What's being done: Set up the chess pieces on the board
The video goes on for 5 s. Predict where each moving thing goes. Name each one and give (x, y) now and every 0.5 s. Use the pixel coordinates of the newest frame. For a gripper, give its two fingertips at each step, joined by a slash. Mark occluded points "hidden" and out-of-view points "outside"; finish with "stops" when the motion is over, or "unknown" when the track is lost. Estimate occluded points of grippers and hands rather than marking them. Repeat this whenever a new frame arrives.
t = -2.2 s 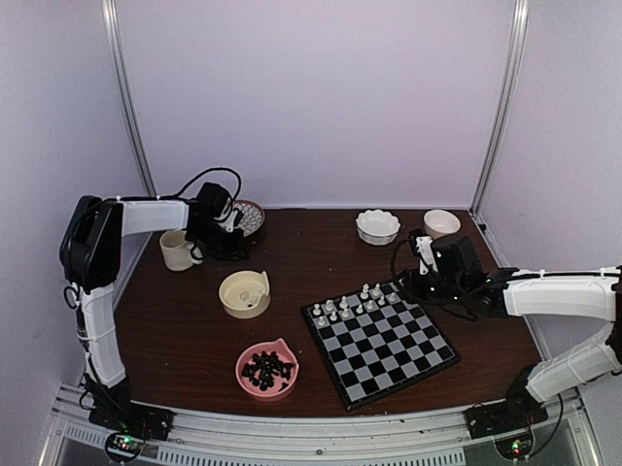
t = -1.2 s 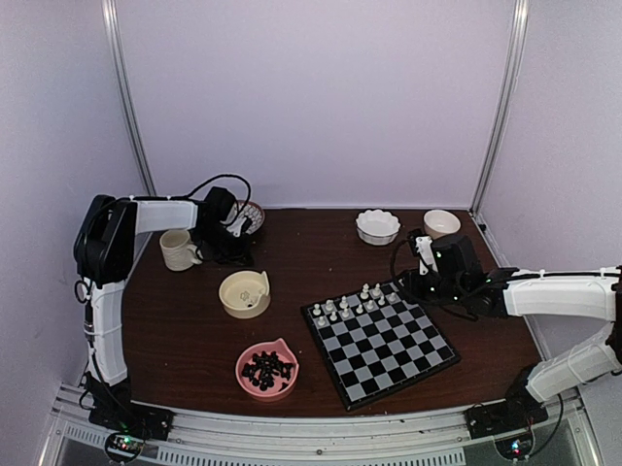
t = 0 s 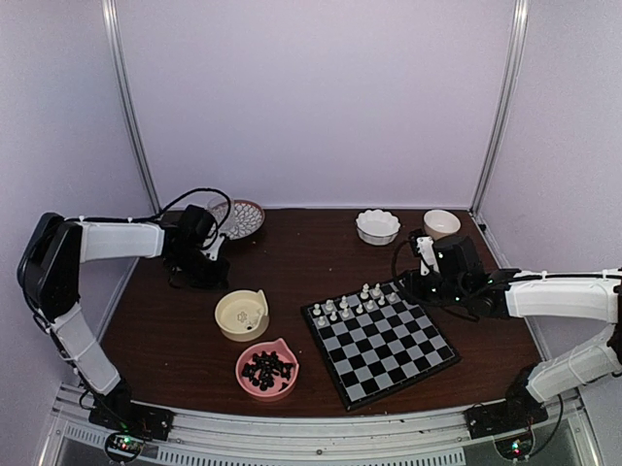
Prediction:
tall white chess piece: (257, 319) (257, 319) (256, 317) (256, 312) (252, 310) (251, 310) (251, 310) (251, 309) (250, 307) (248, 297) (259, 284)
small white chess piece: (249, 326) (249, 326) (250, 323) (251, 315) (249, 314) hidden hidden hidden hidden hidden (253, 309)
left gripper: (222, 288)/(228, 283) (229, 297)/(237, 292) (230, 302)/(238, 297) (221, 301)/(228, 296) (214, 298)/(221, 293) (224, 300)/(231, 295) (239, 305)/(247, 299) (248, 307)/(256, 302) (245, 306)/(252, 301) (241, 300)/(248, 295) (252, 294)/(258, 287)
right gripper: (402, 296)/(399, 282) (402, 297)/(399, 283) (401, 297)/(398, 283) (401, 297)/(398, 283) (401, 297)/(398, 283) (401, 297)/(398, 283) (401, 297)/(398, 283) (401, 297)/(398, 283) (401, 297)/(398, 283) (401, 297)/(398, 284) (392, 305)/(391, 291)

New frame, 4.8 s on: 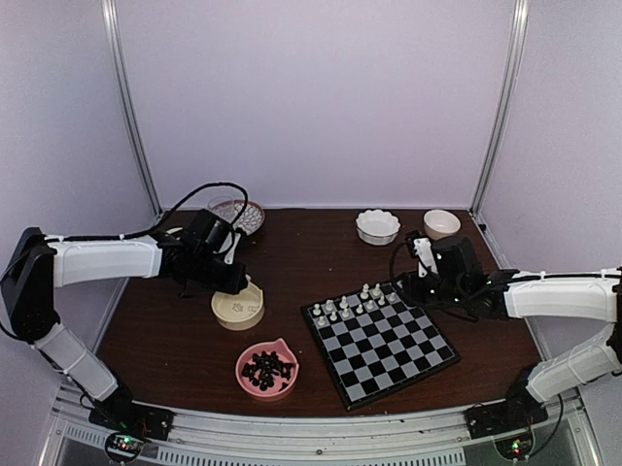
tall white chess piece: (247, 279) (283, 295) (316, 314) hidden hidden hidden hidden hidden (321, 322) (325, 317) (338, 310)
left gripper: (240, 289)/(247, 282) (276, 304)/(281, 298) (309, 321)/(313, 315) (322, 336)/(326, 330) (328, 348)/(332, 343) (327, 350)/(331, 344) (326, 347)/(329, 341) (324, 344)/(327, 338) (319, 335)/(322, 329) (321, 324)/(323, 318) (332, 317)/(334, 311)
right gripper: (400, 298)/(398, 284) (375, 318)/(379, 303) (349, 336)/(357, 320) (334, 345)/(339, 331) (327, 353)/(330, 340) (324, 353)/(328, 340) (323, 351)/(327, 338) (322, 348)/(325, 337) (322, 341)/(325, 330) (330, 329)/(333, 317) (342, 319)/(346, 309)

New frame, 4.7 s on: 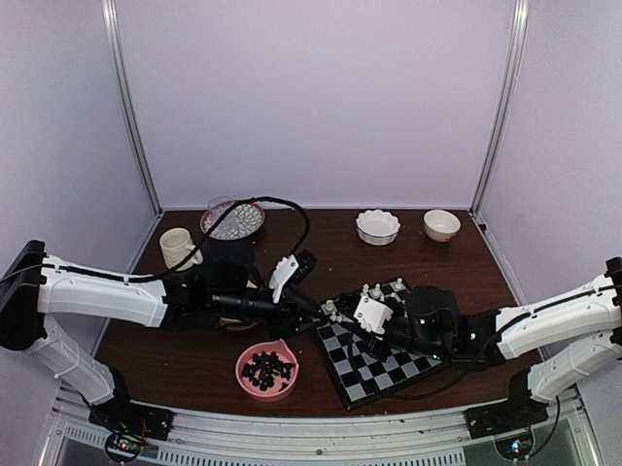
tall white chess piece: (329, 313) (345, 307) (352, 305) (355, 305) (356, 303) (352, 325) hidden hidden hidden hidden (349, 346)
left gripper: (325, 320)/(327, 314) (339, 314)/(341, 308) (345, 310)/(347, 304) (348, 309)/(350, 303) (349, 306)/(352, 300) (347, 326)/(351, 321) (346, 339)/(352, 333) (345, 347)/(353, 340) (347, 350)/(356, 342) (314, 333)/(324, 322) (269, 299)/(279, 288)
right gripper: (336, 322)/(340, 311) (348, 317)/(352, 307) (351, 314)/(355, 305) (350, 314)/(355, 304) (357, 323)/(369, 309) (392, 319)/(393, 296) (411, 311)/(407, 286) (422, 303)/(418, 278) (428, 301)/(424, 276) (420, 303)/(414, 281) (400, 305)/(393, 288)

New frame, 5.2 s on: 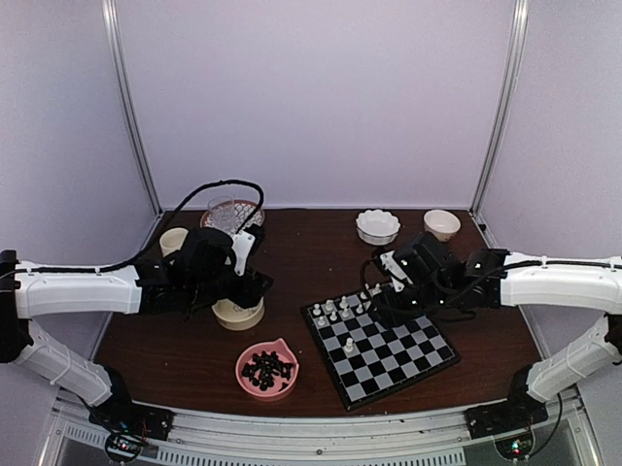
tall white chess piece: (349, 346) (349, 346) hidden hidden hidden hidden (359, 281) (353, 291) (353, 294) stops
right gripper: (380, 324)/(370, 311) (361, 344)/(350, 331) (354, 350)/(343, 339) (352, 349)/(343, 340) (351, 346)/(343, 338) (354, 320)/(347, 313) (364, 282)/(357, 277) (357, 291)/(351, 286) (357, 294)/(350, 289) (357, 295)/(350, 291) (359, 290)/(350, 283)

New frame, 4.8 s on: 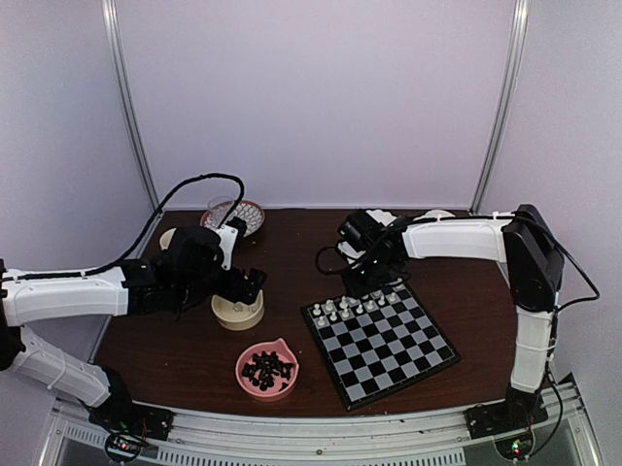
cream cat-ear bowl: (237, 306) (237, 306) (237, 306) (237, 306) (236, 306) (231, 308) (224, 312) (217, 316) stops
small white chess piece: (253, 309) (253, 309) (253, 309) (253, 309) (251, 308) (246, 308) (239, 309) (232, 310) hidden hidden hidden
left gripper: (257, 287)/(266, 276) (246, 292)/(254, 278) (237, 296)/(245, 280) (240, 293)/(250, 281) (242, 289)/(252, 280) (234, 287)/(243, 280) (223, 291)/(232, 282) (211, 296)/(221, 285) (217, 306)/(229, 297) (222, 315)/(233, 307) (225, 314)/(234, 307)
right gripper: (359, 296)/(349, 291) (360, 282)/(350, 275) (363, 274)/(353, 264) (367, 285)/(356, 274) (365, 285)/(355, 275) (365, 285)/(355, 275) (365, 285)/(355, 275) (365, 285)/(355, 275) (367, 283)/(357, 272) (370, 280)/(359, 269) (372, 279)/(362, 267)

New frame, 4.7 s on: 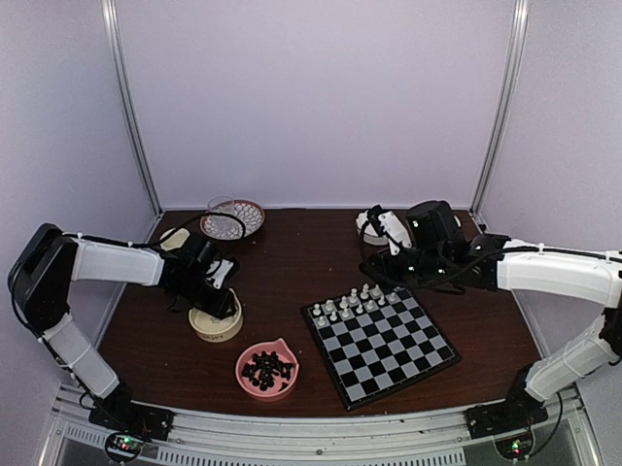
left gripper: (224, 318)/(234, 312) (226, 310)/(234, 304) (227, 302)/(234, 296) (283, 327)/(290, 321) (339, 353)/(347, 346) (334, 349)/(345, 338) (328, 344)/(341, 329) (281, 300)/(296, 287) (237, 294)/(250, 276) (219, 295)/(232, 271) (215, 293)/(229, 268)
right gripper: (371, 279)/(361, 267) (373, 280)/(362, 267) (375, 281)/(364, 268) (400, 295)/(392, 279) (425, 310)/(419, 291) (422, 316)/(416, 296) (419, 321)/(411, 302) (395, 327)/(388, 310) (373, 340)/(363, 330) (357, 354)/(344, 347) (353, 357)/(341, 351)

